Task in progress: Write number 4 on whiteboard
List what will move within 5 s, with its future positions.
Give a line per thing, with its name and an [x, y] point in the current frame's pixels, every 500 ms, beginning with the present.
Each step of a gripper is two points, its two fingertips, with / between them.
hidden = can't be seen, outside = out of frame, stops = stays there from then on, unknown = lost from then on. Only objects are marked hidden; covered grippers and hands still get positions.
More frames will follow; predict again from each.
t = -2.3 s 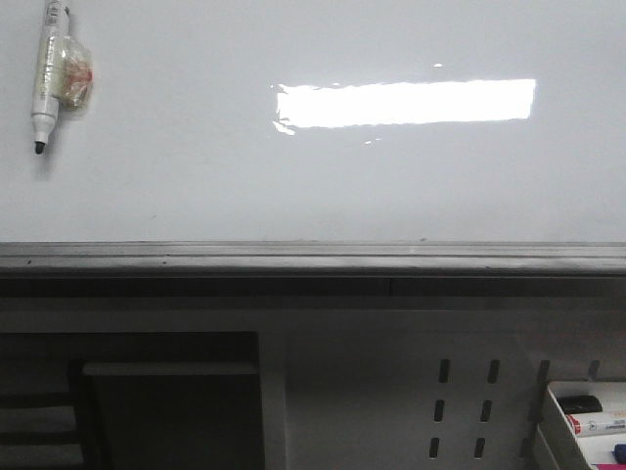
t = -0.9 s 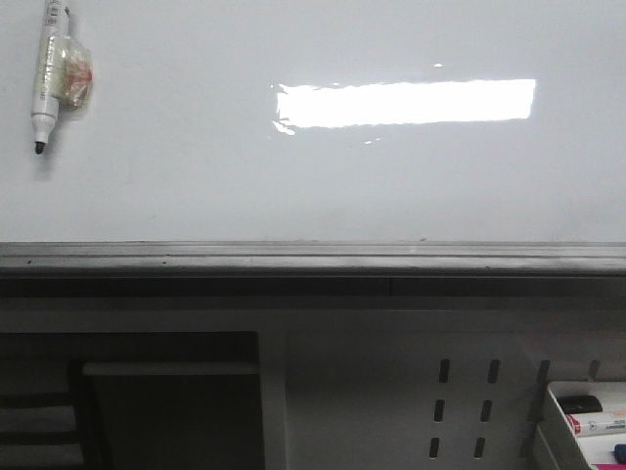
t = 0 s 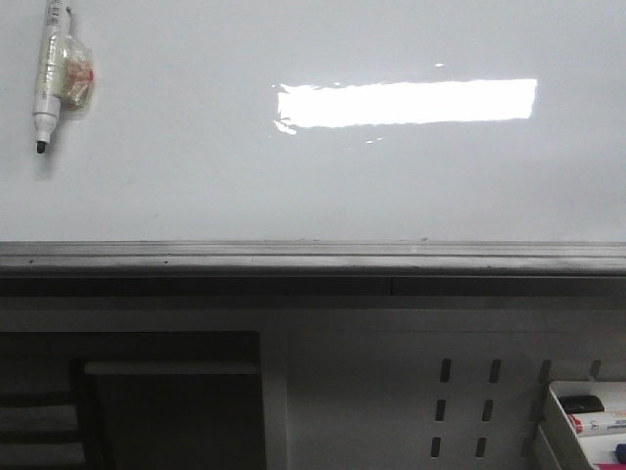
white marker with taped red magnet: [60, 70] [56, 69] [56, 69] [56, 69] [57, 68] [79, 67] [204, 88] [296, 69] [321, 58] stops
left gripper: outside outside [27, 27]/[2, 39] [67, 67]/[24, 87] [70, 83]/[49, 94] [86, 83]/[72, 92] [197, 126]/[181, 127] [292, 107]/[273, 105] [322, 89]/[301, 87] [317, 89]/[295, 86] [315, 91]/[291, 86]
right gripper: outside outside outside outside outside outside [594, 12]/[608, 14] outside [370, 3]/[379, 16] [356, 4]/[376, 19] [337, 6]/[372, 23]

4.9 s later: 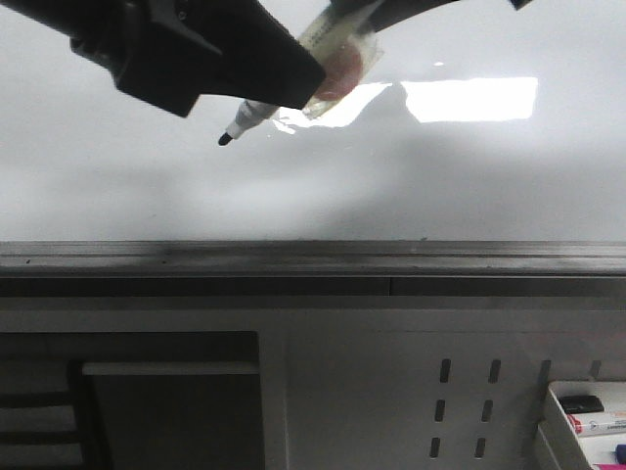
white marker with taped red magnet: [312, 65] [344, 36] [377, 8] [354, 42] [332, 84] [398, 63] [426, 42] [402, 58] [378, 134] [381, 52] [364, 48]
right gripper: [337, 6]/[372, 23] outside outside outside [340, 43]/[368, 55] [406, 21]/[435, 31] [453, 10]/[483, 18] outside [382, 88]/[414, 98] [407, 1]/[441, 10] [401, 0]/[437, 10]

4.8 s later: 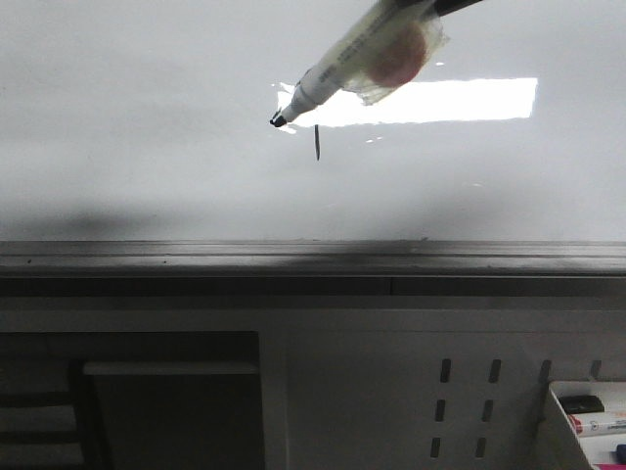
white marker with taped red magnet: [372, 55] [352, 38] [350, 40] [348, 43] [344, 40] [342, 36] [340, 37] [333, 39] [344, 39] [350, 44] [274, 35]
left gripper: outside [362, 29]/[333, 29] [360, 30]/[331, 30] [357, 31]/[330, 31] [359, 48]/[329, 42] [359, 52]/[327, 45] [359, 53]/[327, 46] [362, 57]/[327, 49] [351, 55]/[323, 48] [348, 59]/[321, 52] [285, 36]/[261, 32]

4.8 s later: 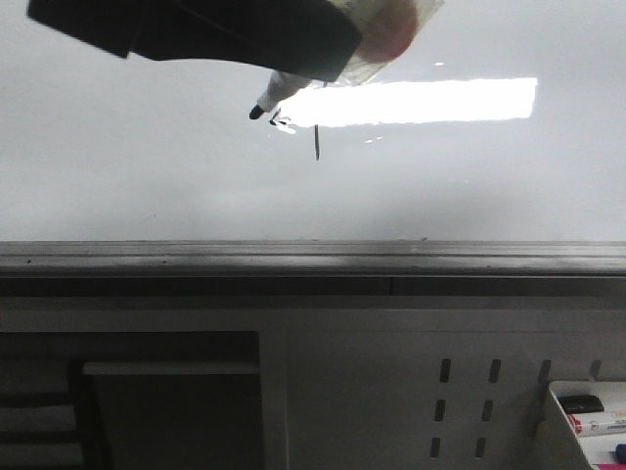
white marker with taped red magnet: [353, 46] [156, 18] [110, 40] [136, 50] [142, 57] stops
left gripper: [347, 59]/[321, 53] [192, 3]/[171, 1] [127, 46]/[103, 47] [148, 65]/[122, 67] [175, 79]/[125, 78] outside outside outside outside outside outside

